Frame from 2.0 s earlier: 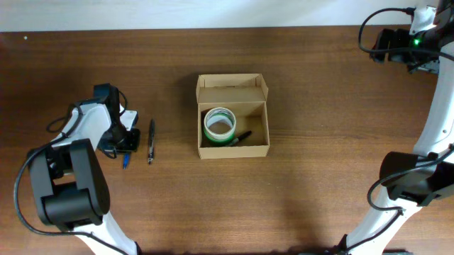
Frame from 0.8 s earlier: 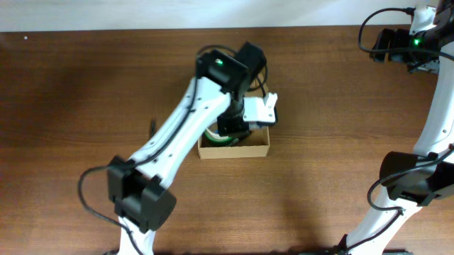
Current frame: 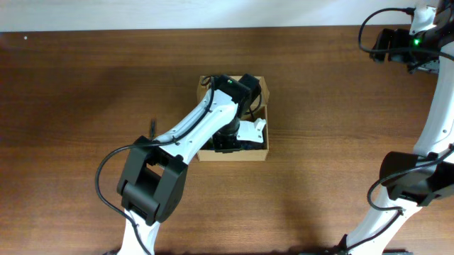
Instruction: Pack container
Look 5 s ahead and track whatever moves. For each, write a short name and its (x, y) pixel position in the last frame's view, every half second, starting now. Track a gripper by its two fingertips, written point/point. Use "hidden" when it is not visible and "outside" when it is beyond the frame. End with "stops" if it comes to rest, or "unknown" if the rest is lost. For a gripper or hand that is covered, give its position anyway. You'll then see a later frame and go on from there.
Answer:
black pen: (151, 142) (151, 142) (151, 142) (151, 142) (151, 142) (150, 141) (148, 140) (152, 118) (189, 94) hidden (228, 138)
robot's left gripper: (225, 148)/(225, 152) (227, 121)/(232, 137) (123, 76)/(143, 88) (121, 127)/(137, 129) (143, 136)/(155, 138) (144, 133)/(157, 134) (151, 137)/(152, 137) (142, 101)/(142, 102) (220, 89)/(220, 91) (237, 128)/(237, 129) (239, 136)/(239, 138)

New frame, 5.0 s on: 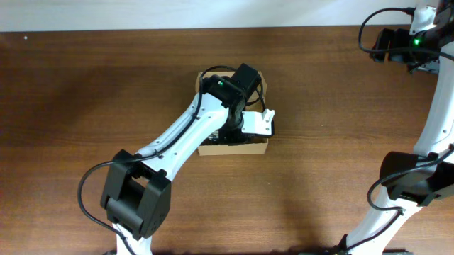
blue pen: hidden hidden hidden (238, 143) (238, 143) (238, 143) (237, 142) (235, 140) (235, 134) (237, 132) (244, 133)
black pen: (228, 138) (231, 147) (233, 146) (234, 146) (234, 146) (234, 146) (234, 145) (233, 142) (233, 136) (235, 134) (243, 135)
cardboard box with hinged lid: (232, 113) (233, 118) (233, 118) (233, 118) (233, 118) (233, 118) (231, 114) (226, 107) (221, 96) (226, 99) (231, 101)
robot's left gripper: (239, 136)/(239, 138) (234, 135)/(236, 148) (225, 94)/(238, 129) (117, 71)/(154, 87) (144, 63)/(144, 63) (180, 94)/(180, 94) (201, 96)/(201, 96) (201, 83)/(201, 83) (201, 81)/(201, 81) (204, 74)/(204, 74) (204, 79)/(204, 79)
robot's right gripper: (372, 55)/(410, 62) (372, 55)/(410, 62) (370, 52)/(407, 60) (359, 50)/(380, 57) (322, 90)/(322, 90) (297, 106)/(297, 106) (261, 105)/(261, 105) (258, 102)/(258, 102) (257, 84)/(257, 84) (257, 83)/(257, 83) (263, 78)/(263, 78)

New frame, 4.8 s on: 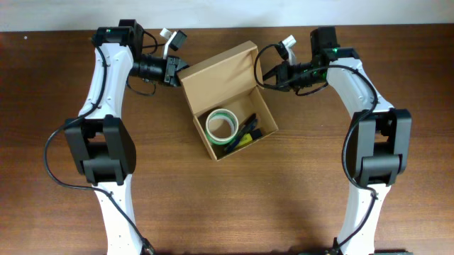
blue pen: (240, 135) (252, 128) (257, 125) (251, 128) hidden hidden hidden hidden hidden hidden hidden
black pen: (239, 137) (251, 130) (256, 127) (250, 130) hidden hidden hidden hidden hidden hidden hidden
cardboard box with hinged lid: (228, 101) (237, 102) (242, 104) (241, 109) (243, 118) (243, 118) (240, 119) (234, 122) (228, 125) (224, 127) (224, 127)
green tape roll: (221, 127) (230, 122) (233, 120) (228, 123) hidden hidden hidden hidden hidden hidden hidden
robot's left gripper: (203, 78)/(203, 78) (208, 81)/(208, 81) (208, 81)/(208, 81) (212, 84)/(212, 84) (223, 91)/(223, 91) (209, 91)/(209, 91) (198, 87)/(198, 87) (187, 83)/(187, 83) (184, 90)/(184, 90) (191, 106)/(191, 106) (198, 133)/(198, 133)
robot's right gripper: (258, 83)/(258, 83) (271, 63)/(271, 63) (279, 79)/(279, 79) (288, 65)/(288, 65) (281, 68)/(281, 68) (281, 92)/(281, 92) (299, 96)/(299, 96) (274, 112)/(274, 112) (263, 118)/(263, 118) (266, 111)/(266, 111) (256, 117)/(256, 117)

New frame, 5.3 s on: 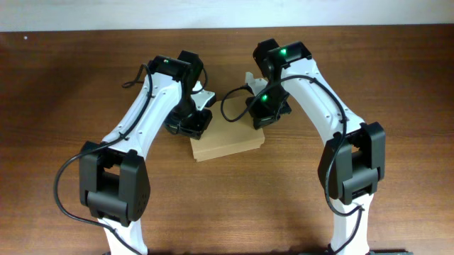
robot's left gripper: (199, 138)/(199, 138) (200, 126)/(200, 126) (166, 92)/(167, 92) (173, 128)/(174, 128) (182, 115)/(184, 115) (193, 116)/(194, 116) (188, 93)/(189, 93) (123, 21)/(126, 22) (93, 28)/(139, 32) stops
robot's right gripper: (257, 128)/(257, 128) (256, 116)/(256, 116) (271, 74)/(271, 73) (291, 64)/(291, 64) (295, 63)/(295, 63) (295, 63)/(295, 63) (297, 60)/(297, 60) (339, 37)/(339, 37) (357, 26)/(414, 25) (352, 28)/(407, 27) (353, 28)/(409, 27)

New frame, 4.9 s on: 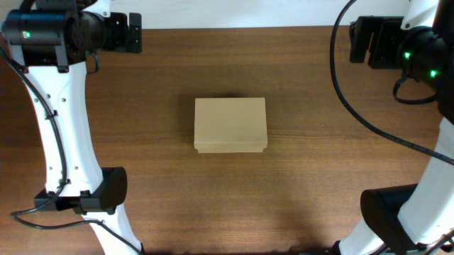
robot's left gripper: (93, 28)/(139, 32) (92, 28)/(139, 32) (92, 28)/(139, 32) (92, 28)/(139, 32) (92, 28)/(139, 32) (92, 28)/(139, 32) (88, 26)/(136, 30) (35, 4)/(102, 10) (6, 18)/(85, 24) (79, 106)/(135, 112) (111, 145)/(155, 149)
robot's right gripper: (352, 28)/(407, 27) (361, 40)/(418, 39) (339, 142)/(384, 141) (327, 179)/(364, 181) (322, 184)/(357, 186) stops

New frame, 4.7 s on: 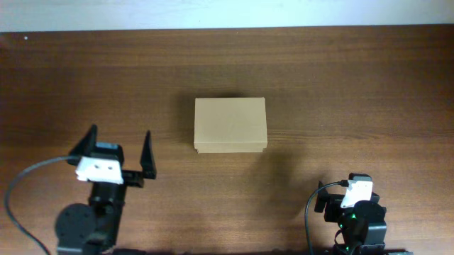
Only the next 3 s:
robot's left gripper: (96, 124)/(146, 130) (112, 150)/(155, 154) (113, 156)/(153, 158) (117, 159)/(156, 160) stops

